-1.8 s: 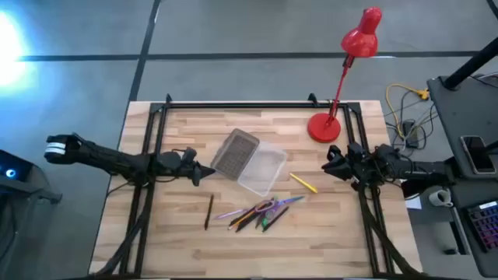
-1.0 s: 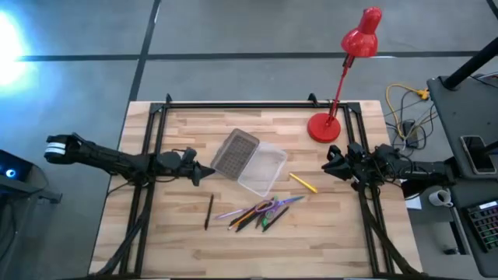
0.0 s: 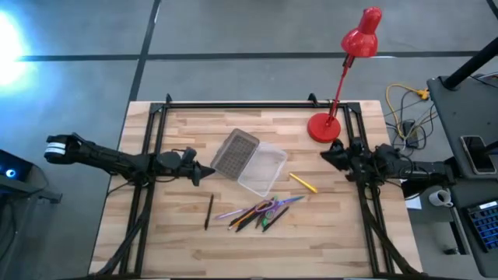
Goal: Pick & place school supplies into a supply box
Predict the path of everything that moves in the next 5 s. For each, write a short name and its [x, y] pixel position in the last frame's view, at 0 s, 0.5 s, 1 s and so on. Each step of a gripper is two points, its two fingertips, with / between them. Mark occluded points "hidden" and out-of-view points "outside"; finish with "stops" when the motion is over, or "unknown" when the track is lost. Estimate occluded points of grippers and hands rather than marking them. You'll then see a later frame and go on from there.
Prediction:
robot's left gripper: [215, 171]/[215, 171] [217, 155]/[217, 155] [222, 169]/[222, 169] [221, 171]/[221, 173] stops
robot's right gripper: [322, 154]/[320, 153] [307, 164]/[307, 164] [302, 173]/[304, 173] [289, 191]/[290, 184] [274, 212]/[272, 206] [272, 213]/[269, 204] [270, 212]/[268, 205] [275, 207]/[274, 205] [270, 182]/[270, 182] [279, 201]/[277, 197] [277, 208]/[274, 200]

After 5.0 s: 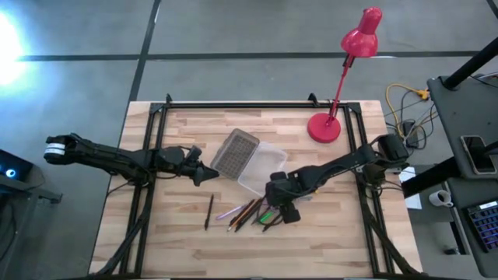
purple scissors: [285, 201] [287, 201] hidden hidden hidden hidden hidden hidden [262, 173] stops
green pen: [272, 213] [275, 213] [276, 218] [277, 222] stops
robot's right gripper: [277, 208]/[274, 200] [276, 208]/[275, 201] [277, 205]/[277, 202] [281, 201]/[280, 199] [272, 194]/[270, 191] [260, 174]/[258, 172] [257, 182]/[256, 179] [256, 180]/[253, 175] [271, 177]/[268, 169] [303, 186]/[300, 178] [306, 187]/[304, 179]

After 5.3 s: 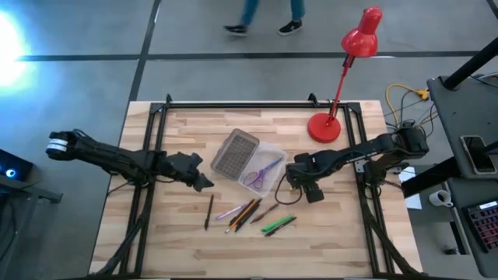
yellow pen: [304, 183] [304, 183] hidden hidden hidden [256, 159] stops
black pen: [209, 212] [209, 212] [209, 212] [209, 212] [209, 212] [209, 212] [209, 212] [209, 212] [217, 206] [228, 198] [250, 166]
robot's left gripper: [212, 184]/[214, 185] [216, 182]/[218, 184] [216, 182]/[218, 184] [215, 183]/[217, 184] [212, 186]/[215, 186] [204, 193]/[208, 195] [205, 202]/[213, 204] [206, 204]/[214, 206] [208, 206]/[210, 206] [225, 195]/[225, 195] [256, 155]/[256, 155]
robot's right gripper: [303, 187]/[301, 179] [307, 187]/[305, 181] [301, 182]/[301, 181] [275, 165]/[275, 164] [266, 166]/[262, 160] [271, 175]/[268, 162] [287, 178]/[287, 164] [296, 177]/[297, 164] [293, 177]/[295, 164] [296, 176]/[298, 163] [297, 175]/[300, 163]

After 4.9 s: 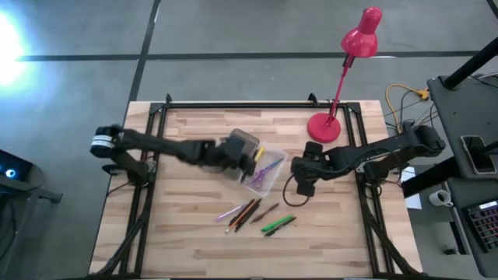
black pen: [247, 167] [259, 163] [275, 172] stops
lavender pen: [230, 212] [230, 212] [230, 212] [230, 212] hidden hidden hidden hidden [257, 171] [267, 176] [268, 177]
robot's left gripper: [253, 159]/[253, 159] [264, 159]/[264, 160] [262, 155]/[268, 160] [239, 195]/[241, 204] [228, 208]/[230, 215] [226, 206]/[228, 210] [233, 206]/[233, 206] [250, 183]/[251, 183] [257, 168]/[259, 168] [256, 174]/[259, 176] [240, 201]/[243, 204]

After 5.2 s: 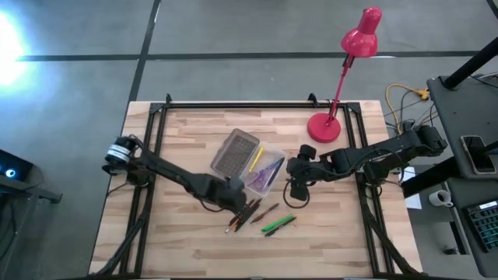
slim black pen: [242, 212] [242, 212] [242, 212] hidden [244, 206] [255, 177] [260, 164] stops
robot's left gripper: [240, 203]/[243, 206] [240, 206]/[243, 208] [242, 209]/[244, 211] [240, 211]/[242, 212] [243, 209]/[243, 209] [262, 173]/[263, 174] [259, 161]/[261, 162] [263, 173]/[266, 175] [251, 204]/[254, 207] [244, 217]/[247, 220] [231, 212]/[234, 215]
robot's right gripper: [286, 179]/[289, 167] [287, 179]/[290, 167] [287, 179]/[290, 167] [288, 180]/[292, 168] [289, 178]/[293, 166] [293, 159]/[300, 150] [295, 162]/[302, 152] [296, 163]/[302, 154] [307, 203]/[305, 191] [295, 233]/[291, 221] [287, 238]/[283, 226]

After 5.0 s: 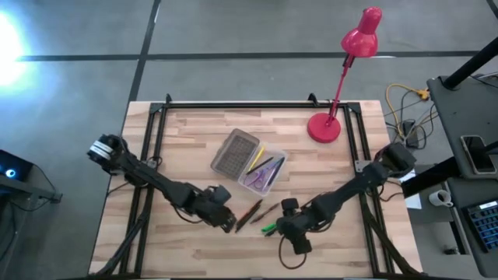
black pen: [280, 226] [280, 226] [280, 226] [280, 226] hidden hidden hidden hidden hidden [264, 164] [264, 164]
robot's left gripper: [231, 212]/[234, 215] [223, 206]/[226, 208] [223, 206]/[226, 208] [223, 207]/[225, 209] [223, 207]/[225, 209] [224, 206]/[227, 208] [226, 202]/[229, 204] [227, 201]/[229, 203] [232, 210]/[235, 212] [240, 212]/[244, 215] [243, 213]/[246, 216]
robot's right gripper: [287, 238]/[283, 226] [283, 236]/[280, 225] [282, 234]/[280, 227] [283, 227]/[282, 223] [280, 220]/[280, 219] [272, 175]/[271, 174] [267, 165]/[266, 163] [265, 169]/[263, 161] [269, 189]/[269, 180] [279, 208]/[282, 198] [284, 215]/[286, 206]

